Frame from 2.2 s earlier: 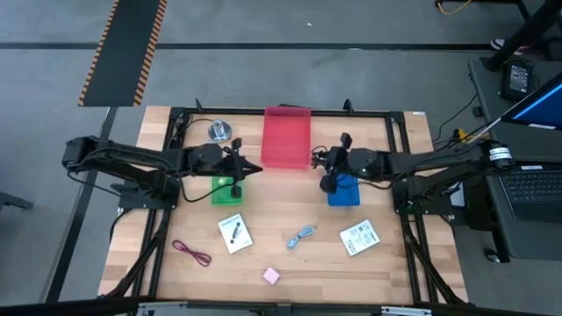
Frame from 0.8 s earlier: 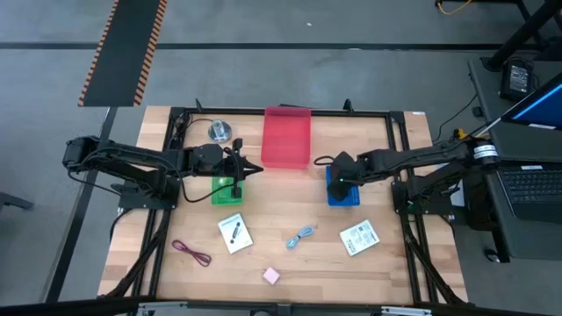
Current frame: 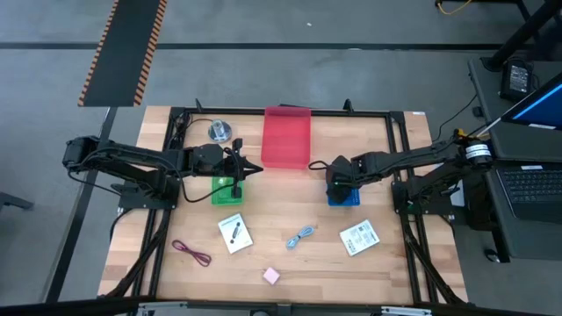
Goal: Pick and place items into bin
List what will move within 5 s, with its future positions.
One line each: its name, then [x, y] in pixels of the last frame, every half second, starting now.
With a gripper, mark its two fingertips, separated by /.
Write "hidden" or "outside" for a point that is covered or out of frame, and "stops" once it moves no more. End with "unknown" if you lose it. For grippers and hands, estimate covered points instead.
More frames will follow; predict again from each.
robot's left gripper: [263, 170]/[263, 170] [263, 170]/[263, 170] [263, 169]/[263, 170] [263, 169]/[263, 170] [263, 177]/[263, 177] [262, 194]/[262, 194] [270, 206]/[270, 206] [288, 216]/[288, 216] [308, 225]/[308, 225] stops
robot's right gripper: [342, 184]/[344, 182] [341, 185]/[345, 181] [340, 182]/[343, 179] [329, 177]/[329, 177] [319, 198]/[319, 198] [322, 216]/[322, 216] [336, 220]/[336, 220] [362, 216]/[362, 216] [378, 227]/[378, 227] [378, 237]/[378, 237] [381, 240]/[381, 240]

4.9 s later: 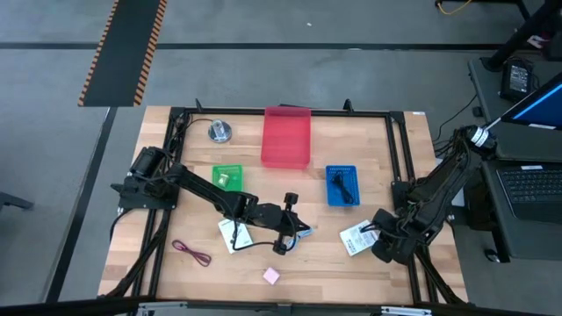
white box with printed text: [359, 237] [359, 237] [360, 238] [358, 238] [354, 236] [349, 235] [340, 232] [332, 230] stops
robot's left gripper: [309, 228]/[309, 228] [309, 228]/[309, 228] [309, 228]/[309, 228] [310, 223]/[309, 225] [316, 221]/[314, 228] [318, 225]/[313, 233] [317, 224]/[312, 230] [315, 223]/[309, 228] [319, 226]/[312, 230] [323, 228]/[317, 231] [320, 235]/[316, 237]
robot's right gripper: [381, 239]/[381, 239] [380, 241]/[380, 241] [379, 241]/[379, 241] [377, 242]/[377, 242] [375, 240]/[375, 240] [366, 236]/[366, 236] [358, 233]/[358, 233] [350, 232]/[350, 232] stops

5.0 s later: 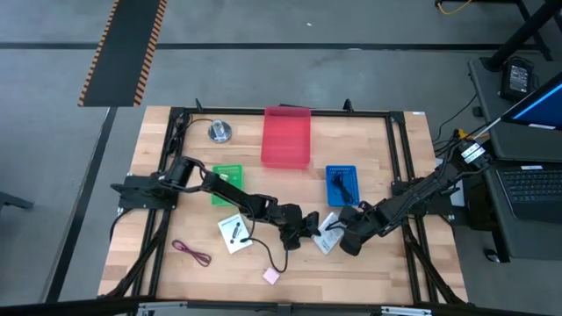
white box with printed text: [330, 233] [330, 236] [328, 233] [319, 216] [305, 179] [296, 147] [293, 135] [290, 123] [289, 125] [289, 127] [289, 131]
robot's left gripper: [320, 235]/[316, 237] [319, 241]/[317, 241] [318, 239]/[317, 240] [315, 224]/[314, 225] [300, 184]/[299, 186] [291, 141]/[291, 143] [289, 125]/[289, 127] [289, 127]/[289, 129] stops
robot's right gripper: [346, 232]/[346, 232] [343, 234]/[343, 234] [340, 229]/[340, 229] [339, 224]/[339, 224] [339, 217]/[339, 217] [336, 201]/[337, 201] [335, 186]/[335, 186] [334, 182]/[334, 182] [328, 177]/[328, 177] [326, 181]/[326, 181] [323, 187]/[323, 187]

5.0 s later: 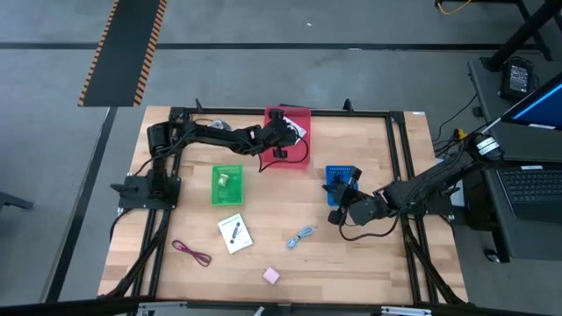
robot's left gripper: [290, 125]/[291, 132] [284, 132]/[284, 139] [256, 168]/[256, 170] [233, 208]/[233, 208] [211, 236]/[211, 236] [209, 240]/[210, 244] [199, 246]/[201, 255] [200, 248]/[201, 257] [202, 251]/[202, 257] [202, 256]/[202, 256] [208, 253]/[208, 253]
robot's right gripper: [323, 187]/[323, 187] [322, 187]/[322, 187] [322, 187]/[322, 187] [318, 186]/[318, 186] [318, 181]/[318, 180] [317, 174]/[317, 174] [313, 179]/[313, 178] stops

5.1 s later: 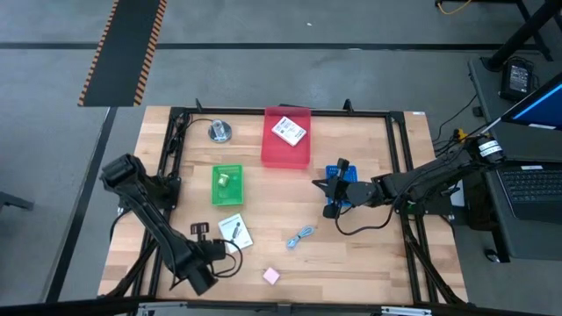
maroon coiled cable: hidden [217, 226] [234, 208] [263, 200] [286, 196] [300, 193] [301, 192] [303, 190] [309, 184] [323, 174] [333, 173]
robot's left gripper: [211, 252]/[211, 252] [222, 233]/[222, 233] [237, 205]/[237, 205] [267, 202]/[267, 202] [291, 194]/[291, 194] [302, 193]/[302, 193] [303, 192]/[303, 192] [304, 190]/[303, 191] [293, 184]/[291, 189] [281, 192]/[281, 192] [280, 191]/[280, 191]
robot's right gripper: [312, 182]/[312, 182] [312, 182]/[312, 182] [309, 183]/[309, 183] [305, 197]/[306, 190] [304, 202]/[304, 189] [303, 199]/[303, 187] [299, 194]/[300, 183] [299, 189]/[299, 189] [309, 181]/[309, 181] [323, 175]/[323, 175] [339, 177]/[339, 177]

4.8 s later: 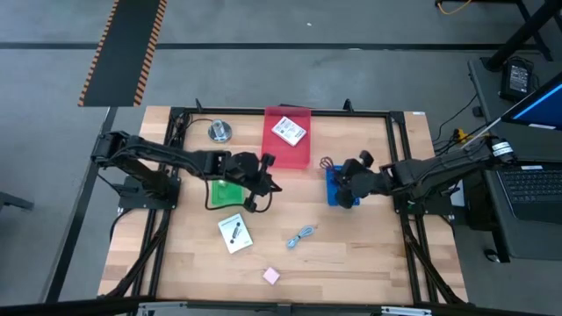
maroon coiled cable: [331, 171] [335, 175] [336, 178] [337, 181] stops
light blue coiled cable: [301, 236] [301, 236] [301, 236] [301, 236] [301, 236] [301, 236] [301, 236] [301, 237] [301, 237] [302, 228] [303, 217]
robot's left gripper: [281, 190]/[281, 190] [280, 191]/[280, 191] [280, 191]/[280, 192] [278, 192]/[278, 192] [278, 192]/[278, 193] [266, 197]/[266, 197] [263, 214]/[263, 215] [260, 221]/[260, 221] stops
robot's right gripper: [335, 174]/[335, 174] [342, 182]/[342, 182] [342, 185]/[342, 185] [345, 187]/[345, 186] [342, 188]/[345, 184] [315, 199]/[315, 193] [312, 221]/[311, 214] [307, 237]/[304, 225] [306, 241]/[302, 230] [303, 231]/[302, 231] [302, 222]/[302, 222]

